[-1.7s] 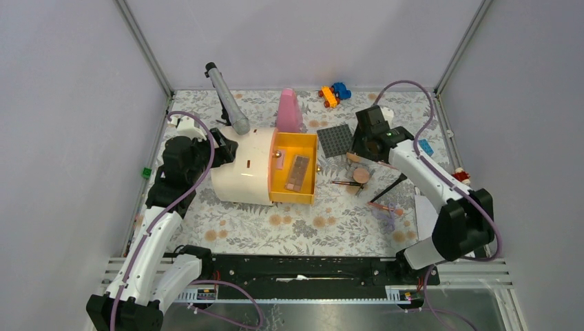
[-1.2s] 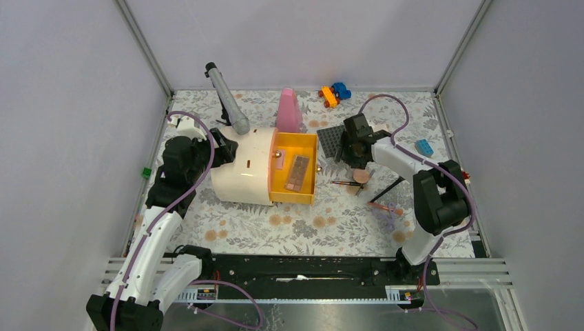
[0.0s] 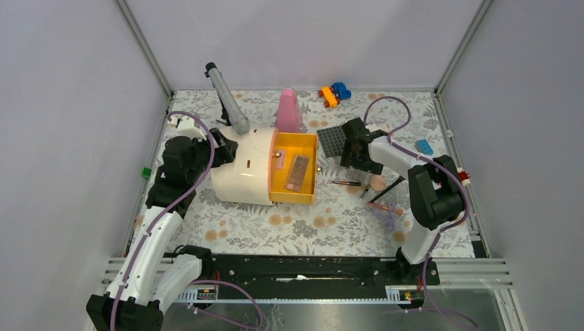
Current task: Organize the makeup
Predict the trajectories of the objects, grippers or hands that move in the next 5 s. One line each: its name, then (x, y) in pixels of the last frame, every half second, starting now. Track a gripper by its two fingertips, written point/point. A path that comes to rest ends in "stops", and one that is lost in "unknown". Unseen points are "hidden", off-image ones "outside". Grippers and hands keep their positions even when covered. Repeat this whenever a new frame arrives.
square grey eyeshadow palette: (358, 172) (357, 172) (357, 172) (357, 172) (358, 172) hidden hidden hidden hidden (297, 165) (297, 165)
robot's right gripper: (350, 167)/(373, 172) (343, 168)/(366, 175) (346, 170)/(367, 175) (348, 169)/(366, 174) (351, 170)/(367, 176) (347, 142)/(365, 147) (290, 150)/(307, 145) (287, 158)/(303, 151) (286, 158)/(306, 150) (321, 131)/(347, 132) (387, 162)/(409, 175)

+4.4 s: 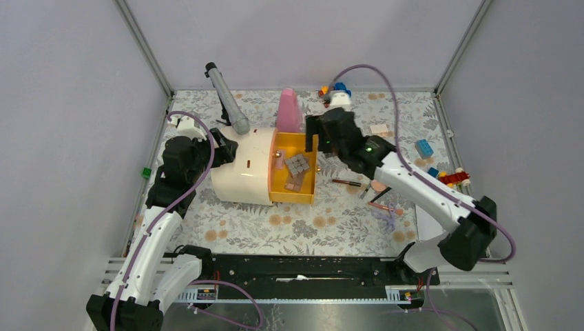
robot's right gripper: (307, 138)/(333, 135) (389, 155)/(411, 169) (386, 177)/(407, 192) (388, 175)/(409, 191) (385, 179)/(407, 194) (403, 167)/(420, 185) (408, 168)/(425, 187) (410, 178)/(427, 193) (411, 181)/(428, 196) (412, 183)/(425, 195) (412, 188)/(422, 197)

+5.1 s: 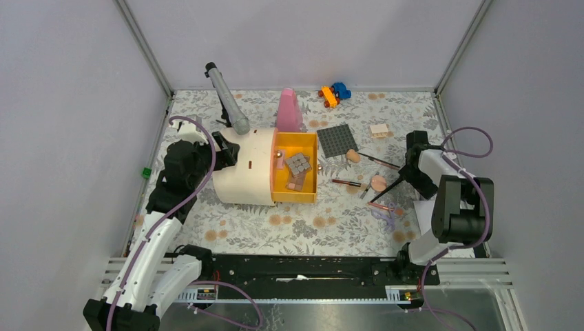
white eyebrow stencil card: (428, 221) (428, 221) (430, 226) (431, 228) (414, 218) (386, 202) (362, 189) (356, 188) (355, 188) stops
round peach powder puff: (378, 183) (378, 183) (378, 183) (378, 183) (371, 179) (360, 171) (351, 165) hidden (347, 163) stops
large black makeup brush: (389, 187) (389, 187) (389, 187) (389, 187) (381, 184) (367, 177) (353, 171) (347, 168) stops
dark red makeup pencil: (346, 182) (346, 182) (346, 182) (346, 182) (344, 181) (340, 180) (337, 176) (337, 170) stops
slim silver makeup tube: (368, 187) (368, 187) (368, 187) (368, 187) hidden hidden hidden hidden (352, 171) stops
robot's right gripper: (410, 182)/(427, 198) (422, 188)/(437, 208) (440, 204)/(447, 229) (436, 221)/(444, 243) (434, 220)/(445, 240) (402, 196)/(417, 214) (356, 183)/(373, 197) (360, 168)/(384, 180) (365, 179)/(389, 188) (364, 189)/(385, 198) (366, 183)/(376, 189)

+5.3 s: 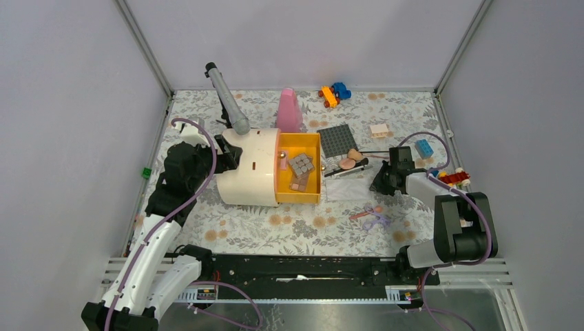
robot's left gripper: (221, 152)/(242, 149) (218, 154)/(239, 152) (204, 139)/(230, 137) (285, 156)/(310, 168) (337, 185)/(359, 196) (340, 193)/(361, 203) (331, 192)/(353, 202) (324, 190)/(347, 198) (322, 190)/(343, 197) (328, 191)/(343, 196) (329, 191)/(344, 195)
robot's right gripper: (371, 188)/(371, 188) (374, 185)/(374, 185) (367, 182)/(378, 188) (366, 181)/(378, 188) (398, 172)/(411, 181) (405, 172)/(418, 182) (396, 171)/(410, 181) (376, 176)/(391, 186) (370, 186)/(383, 194) (362, 188)/(370, 195) (357, 183)/(367, 191)

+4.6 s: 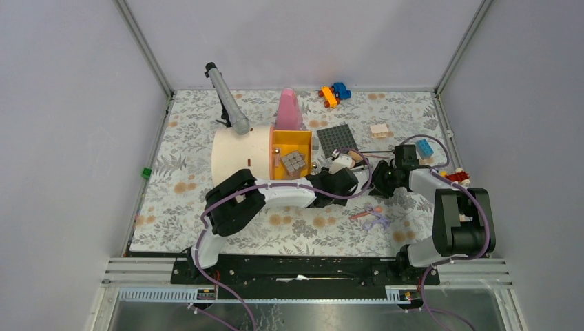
robot's left gripper: (328, 191)/(343, 195) (330, 191)/(344, 195) (328, 190)/(346, 195) (323, 184)/(343, 189) (327, 185)/(343, 189) (327, 184)/(343, 188) stops
robot's right gripper: (362, 188)/(369, 193) (356, 182)/(366, 191) (365, 178)/(380, 189) (363, 167)/(379, 176) (355, 165)/(365, 171) (357, 168)/(364, 171) (353, 173)/(361, 177) (351, 176)/(361, 183) (349, 179)/(358, 188) (353, 183)/(356, 188) (356, 184)/(356, 184)

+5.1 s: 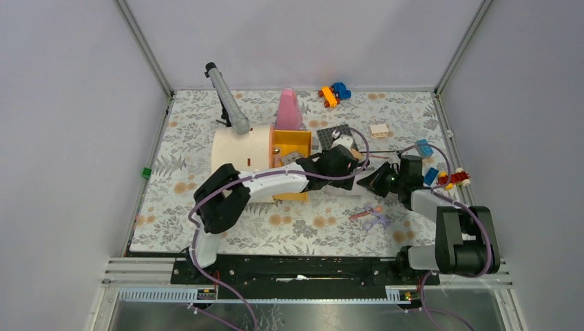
white eyebrow stencil card: (347, 187) (352, 158) (326, 144) (299, 146) hidden hidden hidden (291, 163) stops
robot's left gripper: (333, 175)/(351, 180) (323, 130)/(350, 139) (225, 131)/(256, 130) (203, 143)/(235, 139) (194, 148)/(226, 141) (192, 149)/(224, 142) (193, 149)/(224, 142) (199, 149)/(231, 143) (203, 147)/(235, 143) (205, 145)/(238, 143) (210, 145)/(242, 143)
robot's right gripper: (358, 182)/(358, 182) (370, 152)/(370, 152) (324, 134)/(324, 134) (297, 145)/(297, 145) (296, 145)/(296, 145) (295, 152)/(298, 149) (285, 162)/(299, 148) (299, 155)/(324, 142) (363, 153)/(389, 159) (368, 177)/(391, 186) (370, 160)/(392, 170)

